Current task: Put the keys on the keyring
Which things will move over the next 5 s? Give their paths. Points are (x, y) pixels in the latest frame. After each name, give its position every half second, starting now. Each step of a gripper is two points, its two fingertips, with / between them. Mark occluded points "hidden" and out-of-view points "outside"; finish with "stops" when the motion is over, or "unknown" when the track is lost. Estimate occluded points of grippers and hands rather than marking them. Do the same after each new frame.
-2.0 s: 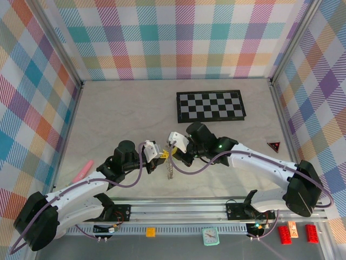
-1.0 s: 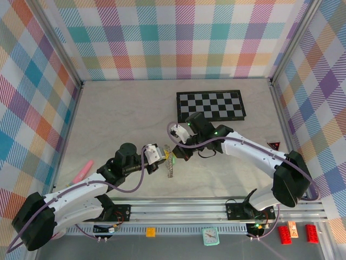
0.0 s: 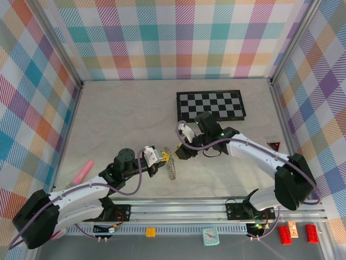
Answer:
large metal keyring with small rings: (170, 163) (172, 163) (173, 163) (171, 164) (170, 164) (171, 165) (173, 167) (174, 168) (175, 168) (177, 165) (176, 169)
key with green tag: (172, 159) (176, 159) (175, 159) (175, 158) (174, 158) (175, 160) (176, 162) (176, 162) (177, 160) (179, 154) hidden
robot's right gripper: (174, 154)/(177, 149) (180, 157)/(182, 149) (177, 162)/(178, 155) (176, 160)/(176, 157) (176, 161)/(176, 161) (177, 163)/(177, 158) (178, 159)/(179, 154) (176, 162)/(177, 157) (175, 160)/(175, 160) (179, 157)/(179, 157) (177, 160)/(177, 160)

